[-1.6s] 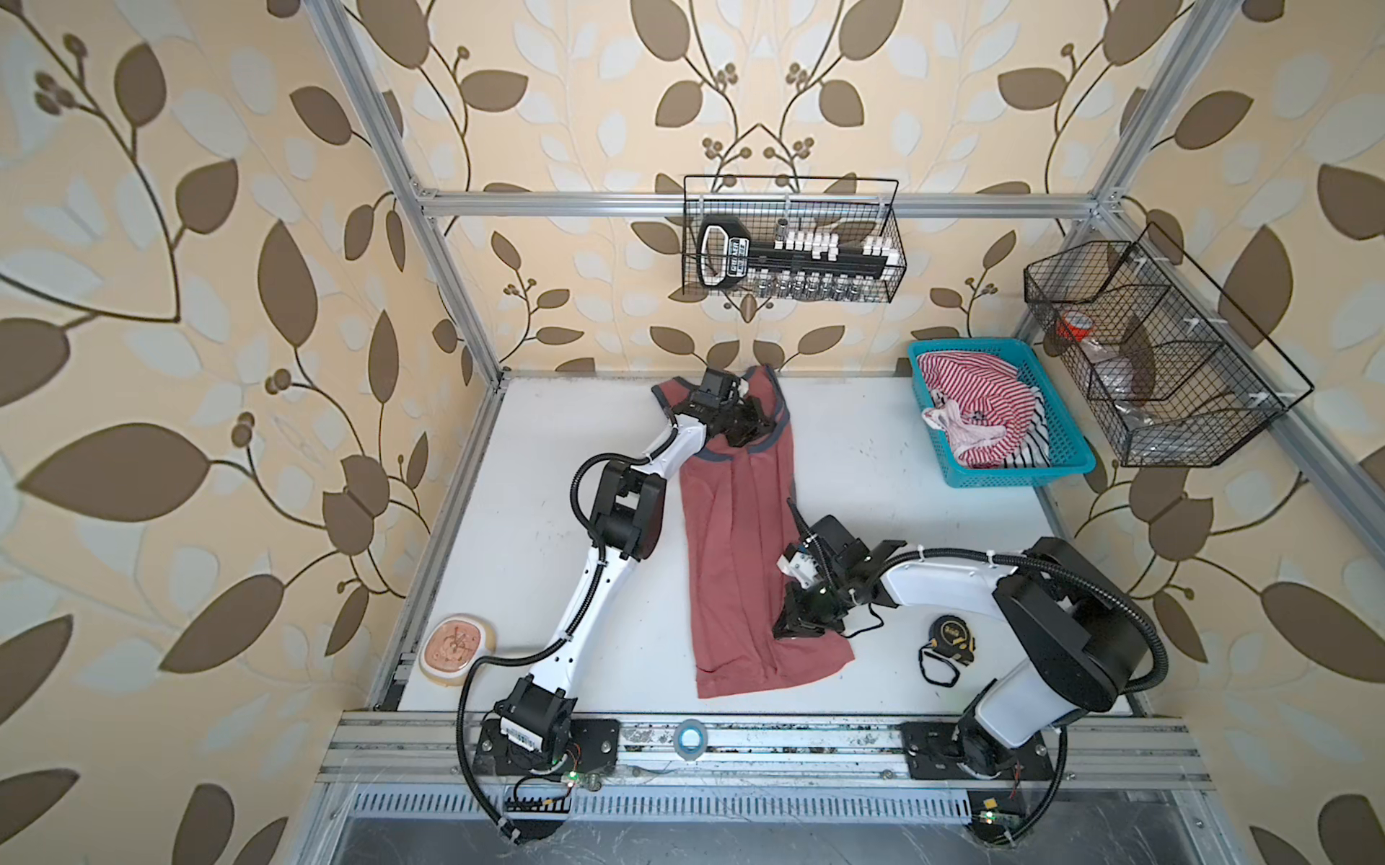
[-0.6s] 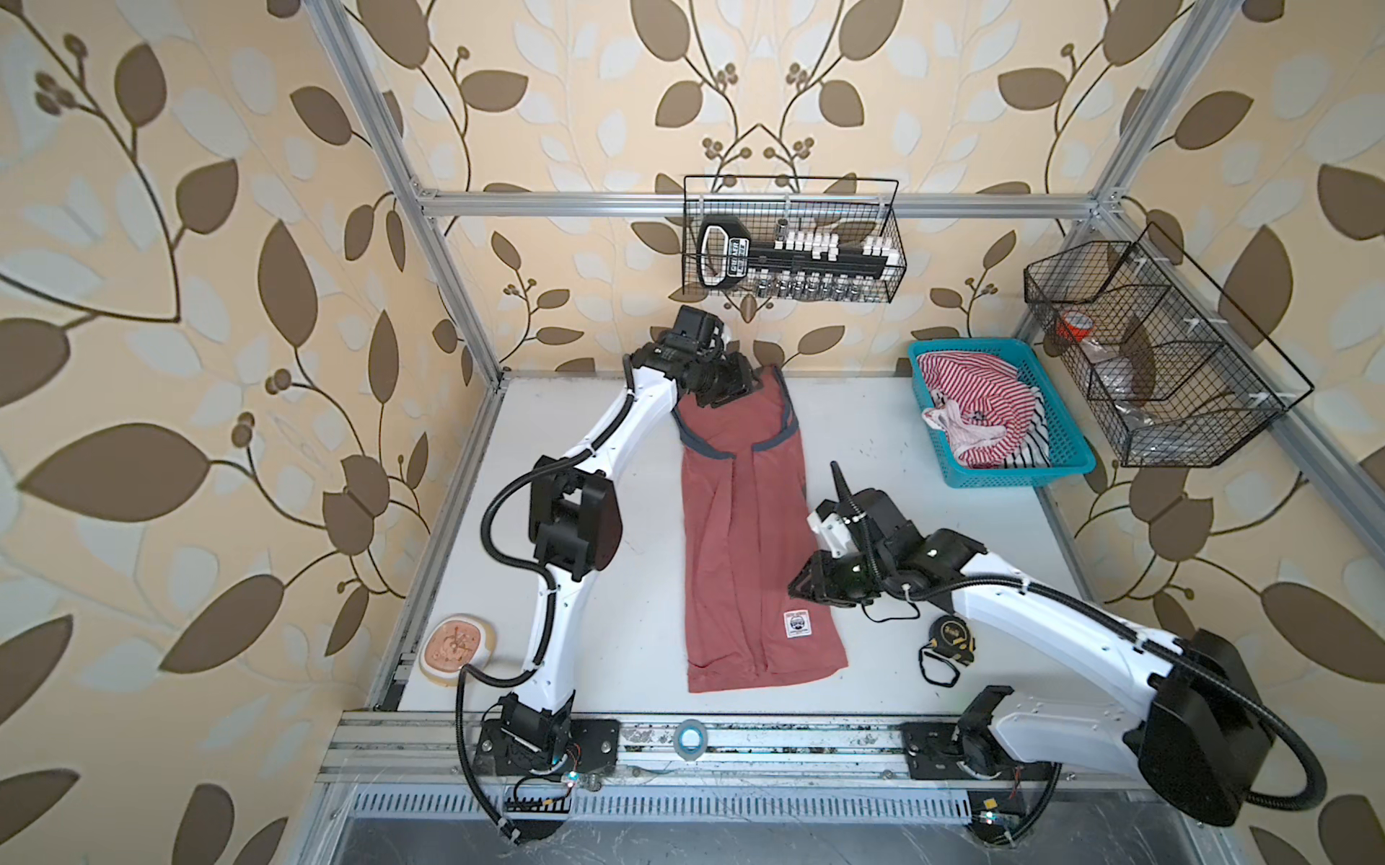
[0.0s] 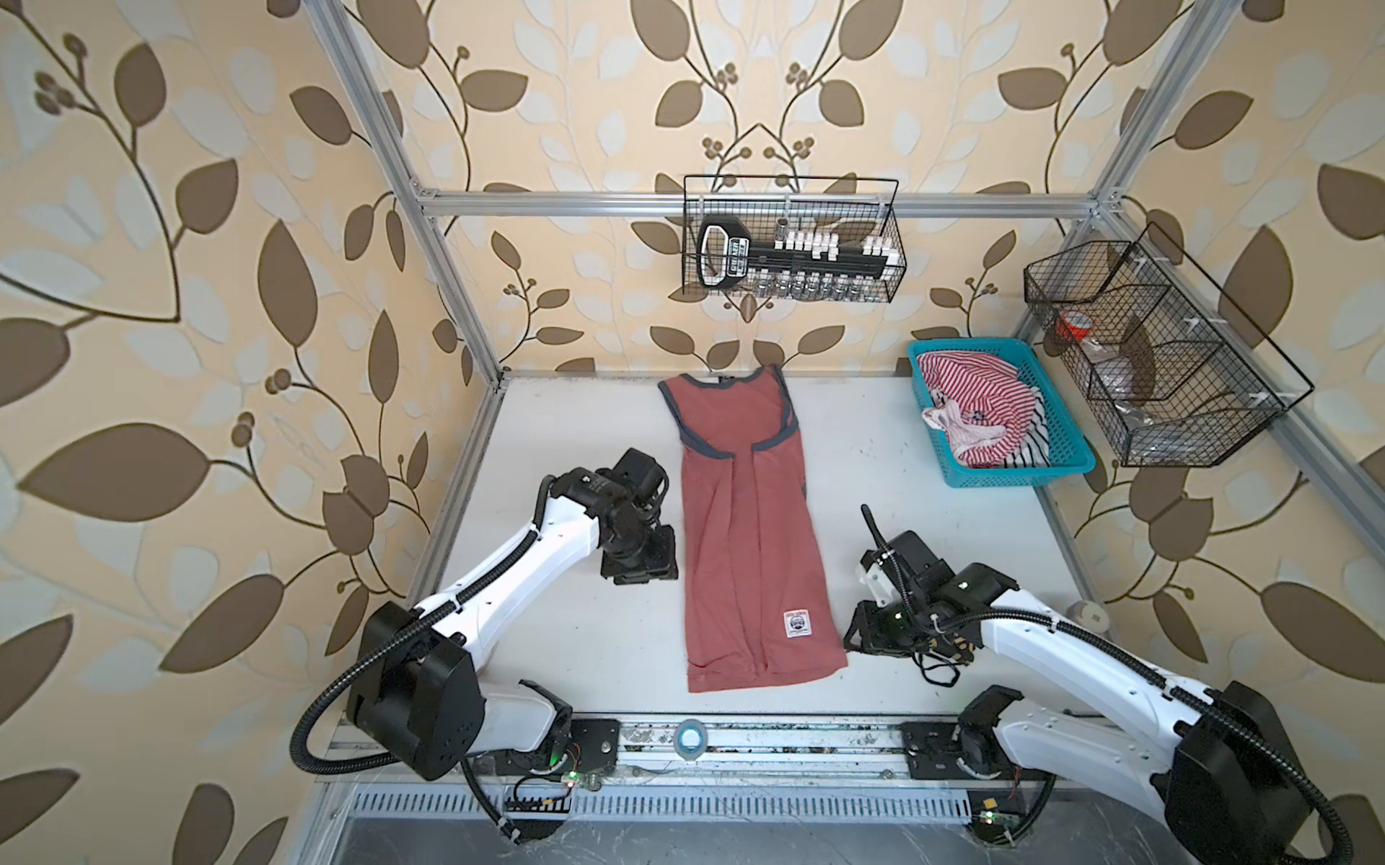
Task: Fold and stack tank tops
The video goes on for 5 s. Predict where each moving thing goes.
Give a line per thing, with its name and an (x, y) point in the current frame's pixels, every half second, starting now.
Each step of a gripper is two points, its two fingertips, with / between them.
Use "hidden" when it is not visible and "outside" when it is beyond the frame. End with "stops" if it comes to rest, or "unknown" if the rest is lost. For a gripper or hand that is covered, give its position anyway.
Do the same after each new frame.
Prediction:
red tank top with navy trim: (749, 541) (749, 541) (749, 541) (749, 539) (753, 539) (752, 525) (749, 493) (748, 483) (746, 473) stops
robot's left gripper: (650, 578)/(676, 575) (675, 648)/(703, 643) (688, 675)/(718, 669) (702, 678)/(715, 675) (701, 675)/(702, 674) (698, 639)/(700, 639) (696, 567)/(697, 566) (694, 508)/(695, 507) (694, 482)/(695, 481) (695, 470)/(696, 470) (697, 462)/(698, 462)
robot's right gripper: (845, 645)/(862, 647) (834, 656)/(851, 657) (825, 658)/(842, 658) (830, 664)/(832, 664) (830, 680)/(830, 680) (829, 644)/(829, 644) (825, 586)/(825, 586) (818, 525)/(818, 525) (810, 495)/(810, 495) (804, 485)/(804, 485) (801, 474)/(802, 474)

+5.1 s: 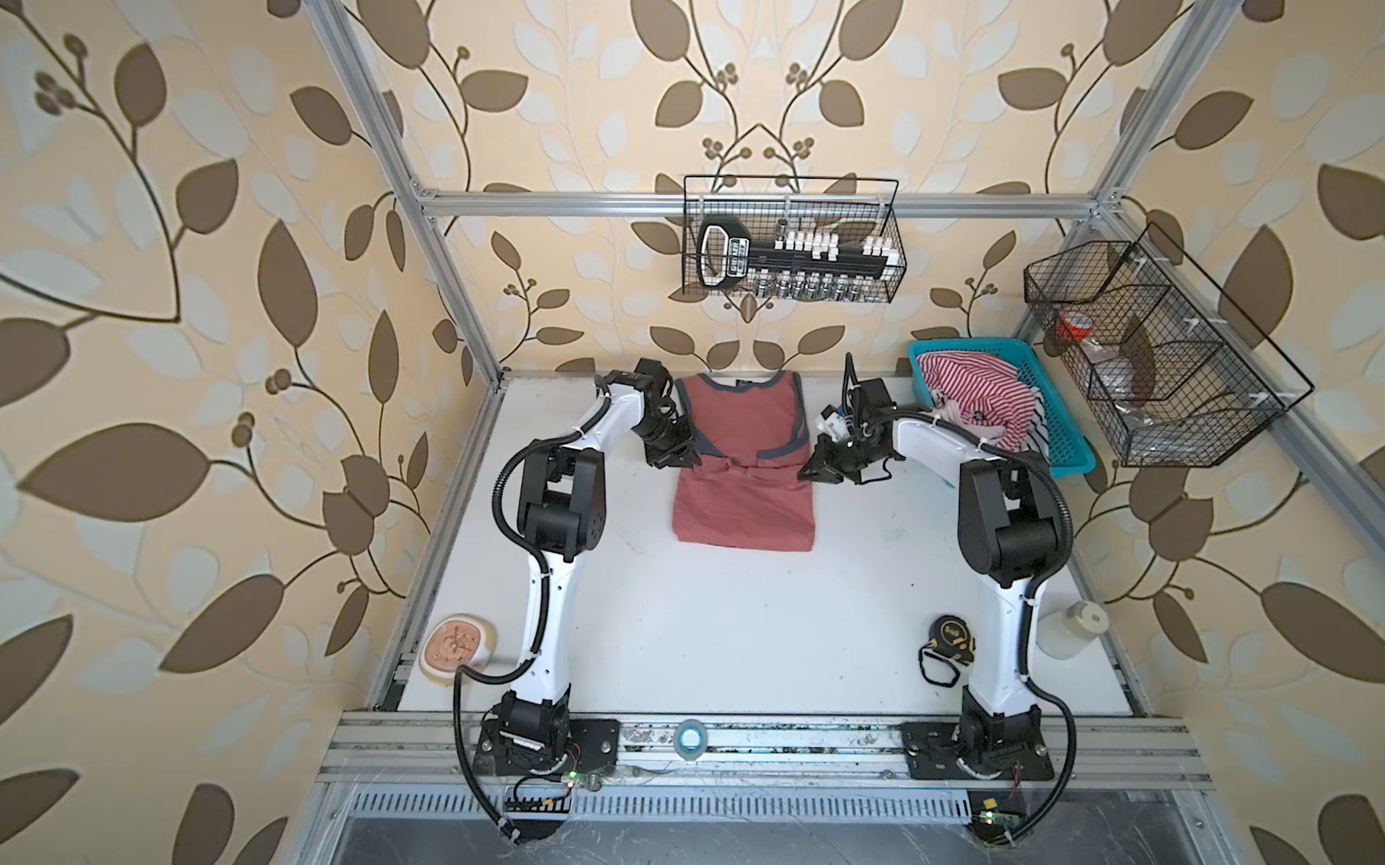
red tank top with navy trim: (744, 465) (744, 465) (744, 465) (744, 465) (744, 465) (742, 471) (744, 503) (744, 523) (740, 514) (736, 504) (733, 500)
robot's left gripper: (696, 464)/(700, 461) (688, 438)/(701, 427) (660, 457)/(674, 445) (676, 519)/(695, 507) (677, 520)/(696, 508) (695, 530)/(696, 529) (690, 572)/(691, 571) (682, 597)/(684, 597) (684, 550)/(685, 549) (669, 508)/(671, 508) (674, 470)/(682, 463)
robot's right gripper: (801, 476)/(801, 476) (804, 455)/(811, 460) (823, 438)/(832, 444) (806, 543)/(819, 549) (801, 540)/(813, 546) (803, 544)/(804, 545) (810, 586)/(811, 586) (829, 614)/(829, 614) (826, 555)/(826, 555) (805, 494)/(805, 494) (794, 473)/(794, 473)

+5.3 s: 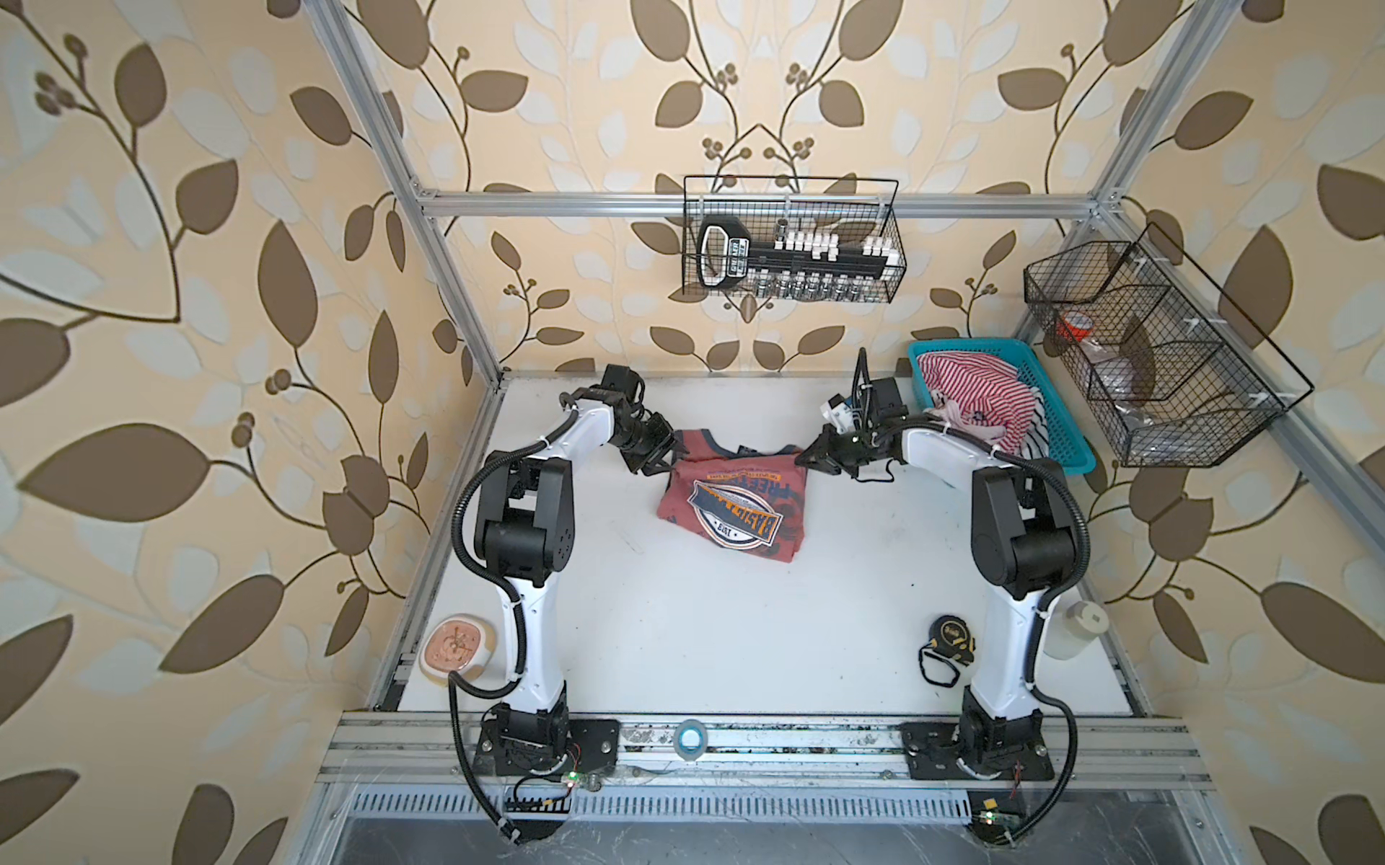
red tank top with navy trim: (736, 495) (744, 484) (744, 484) (743, 484) (743, 479) (744, 479) (744, 480) (741, 476) stops
robot's left gripper: (672, 466)/(688, 450) (677, 443)/(691, 428) (696, 463)/(706, 454) (705, 434)/(706, 433) (694, 436)/(706, 423) (687, 415)/(694, 406) (742, 449)/(743, 449) (719, 435)/(719, 435) (715, 423)/(722, 413) (666, 407)/(690, 391) (660, 461)/(688, 444)
robot's right gripper: (797, 460)/(798, 460) (798, 445)/(804, 451) (797, 448)/(804, 455) (799, 452)/(800, 452) (806, 436)/(806, 436) (816, 434)/(825, 443) (784, 453)/(784, 453) (794, 450)/(794, 450) (794, 449)/(795, 449) (810, 444)/(814, 449) (818, 468)/(826, 474)

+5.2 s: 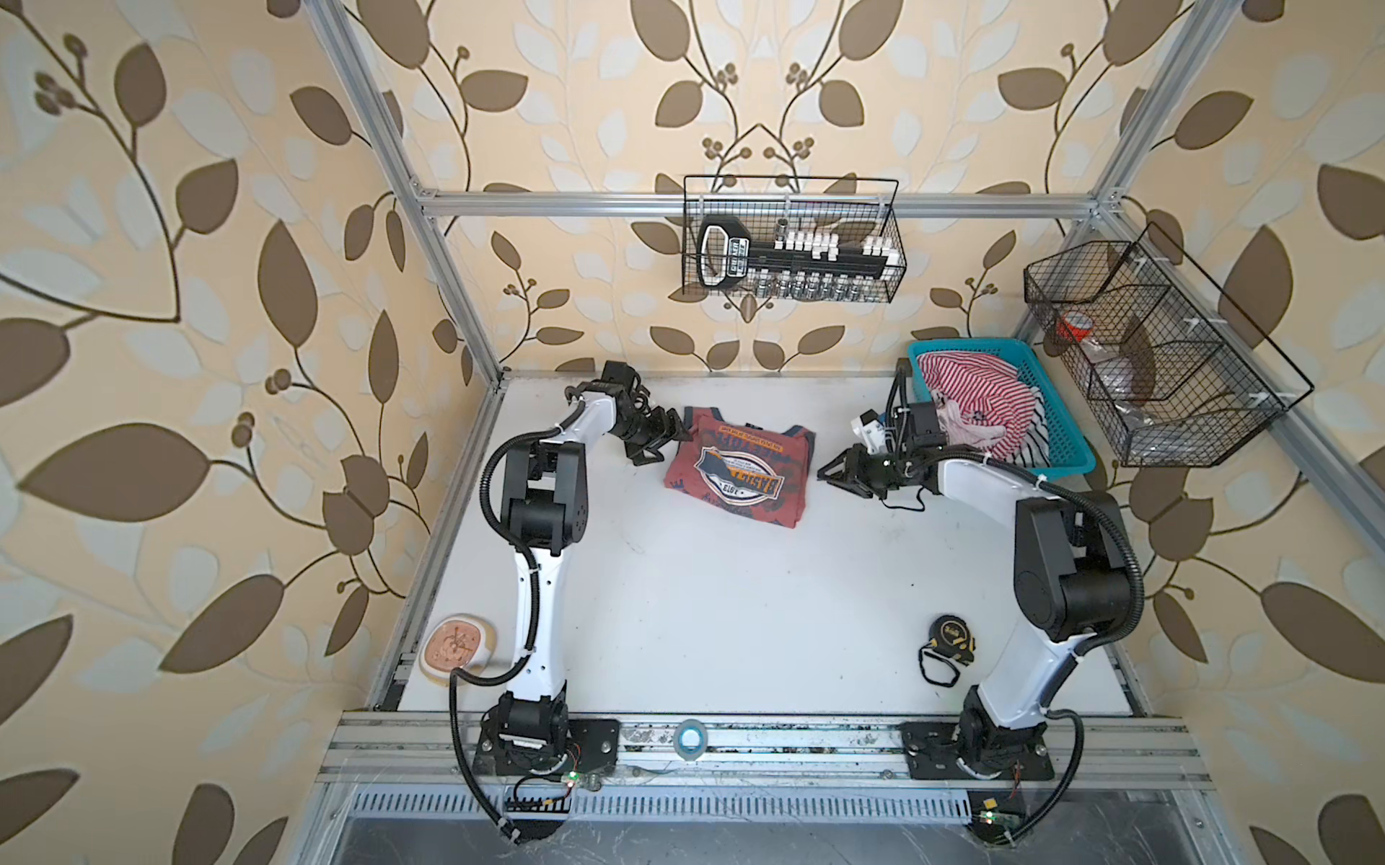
red tank top with navy trim: (740, 467) (731, 466) (723, 466) (714, 465) (633, 454) (580, 437) (560, 426) stops
robot's left gripper: (666, 457)/(694, 439) (687, 454)/(714, 436) (705, 455)/(712, 452) (669, 454)/(671, 453) (582, 452)/(583, 452) (533, 441)/(535, 440) (515, 427)/(522, 423) (500, 437)/(534, 418) (500, 411)/(535, 387) (639, 429)/(676, 416) (717, 436)/(752, 428)
robot's right gripper: (819, 474)/(828, 479) (821, 477)/(829, 483) (828, 488)/(836, 494) (832, 497)/(840, 502) (831, 496)/(838, 501) (837, 497)/(845, 503) (843, 498)/(851, 504) (837, 500)/(845, 506) (882, 453)/(893, 459) (957, 410)/(977, 419) (942, 424)/(958, 436)

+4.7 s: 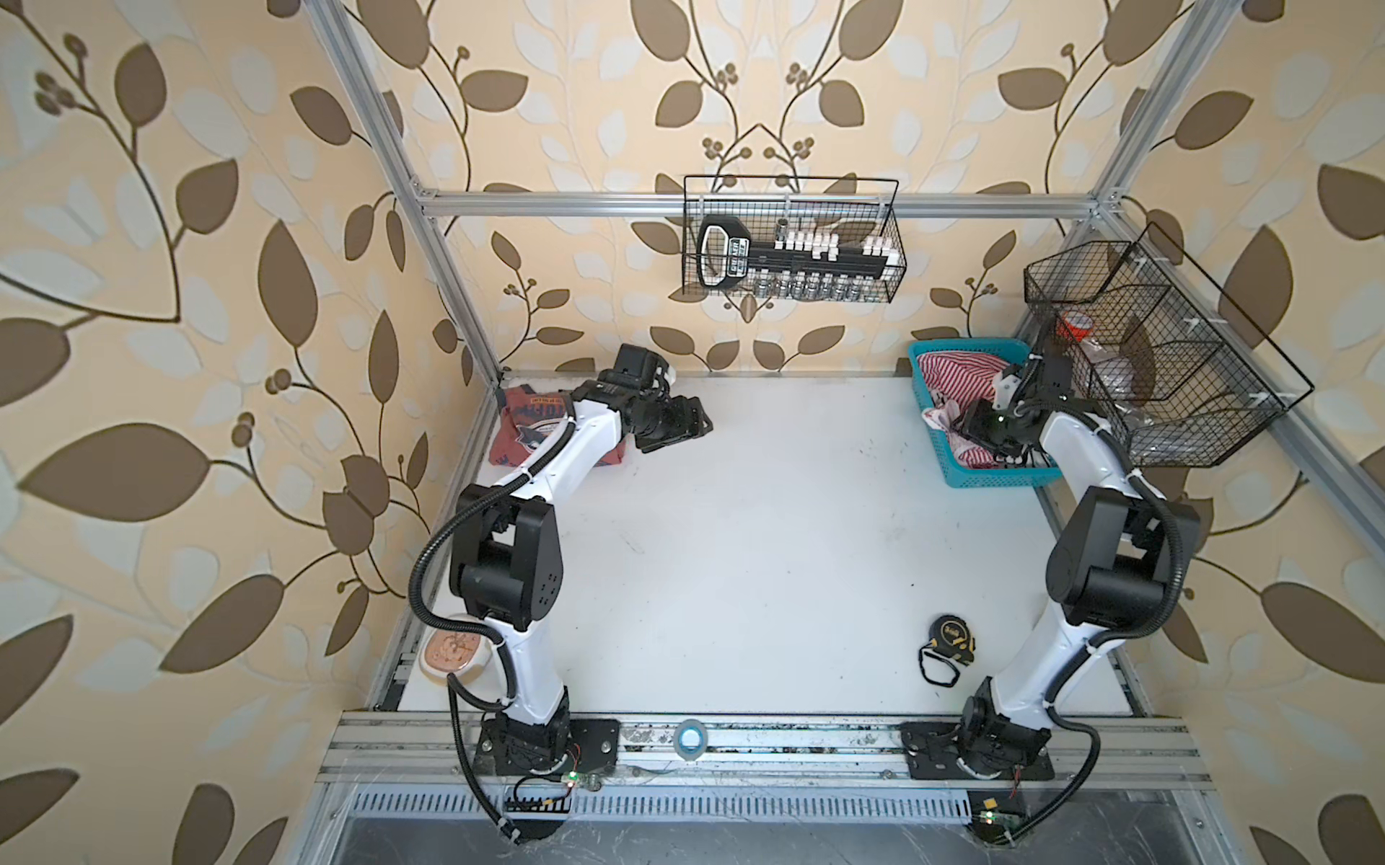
red-and-white striped tank top: (978, 404) (978, 404) (978, 404) (977, 401) (976, 398) (969, 363) (974, 372) (856, 442) (804, 519) (796, 530) (796, 530)
robot's left gripper: (677, 437)/(712, 427) (723, 441)/(758, 433) (722, 444)/(757, 437) (721, 449)/(757, 441) (720, 453)/(756, 445) (716, 459)/(753, 451) (705, 443)/(745, 437) (675, 435)/(720, 430) (667, 441)/(714, 438) (660, 470)/(705, 466) (584, 488)/(625, 468)
robot's right gripper: (952, 426)/(971, 436) (938, 425)/(953, 436) (926, 412)/(942, 422) (929, 408)/(935, 412) (943, 365)/(944, 365) (987, 270)/(987, 270) (959, 261)/(959, 261) (923, 273)/(923, 273) (847, 361)/(852, 362) (832, 378)/(852, 381) (708, 509)/(726, 500)

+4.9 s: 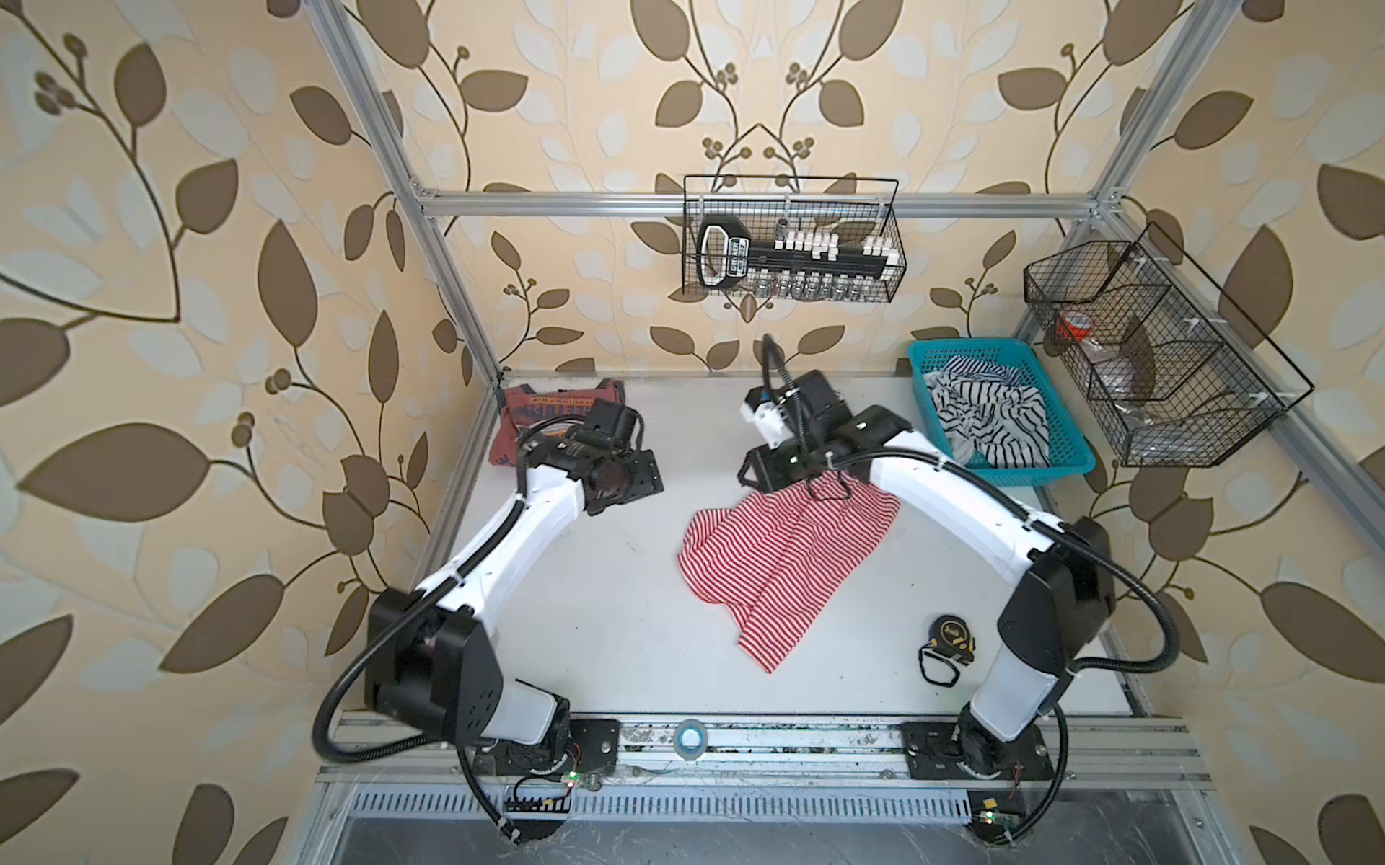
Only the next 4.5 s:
red-and-white striped tank top: (796, 530) (796, 530) (788, 531) (769, 535) (739, 544) (709, 552) stops
robot's left gripper: (612, 494)/(654, 480) (564, 501)/(604, 475) (562, 501)/(602, 476) (535, 503)/(577, 476) (543, 487)/(583, 462) (594, 511)/(633, 495) (618, 556)/(661, 548) (623, 562)/(665, 556) (633, 544)/(672, 538) (637, 548)/(664, 545)
robot's right gripper: (741, 477)/(759, 470) (673, 549)/(693, 536) (676, 560)/(695, 549) (632, 503)/(632, 503) (762, 455)/(763, 455) (807, 590)/(828, 591) (816, 552)/(841, 554) (810, 558)/(833, 561) stops

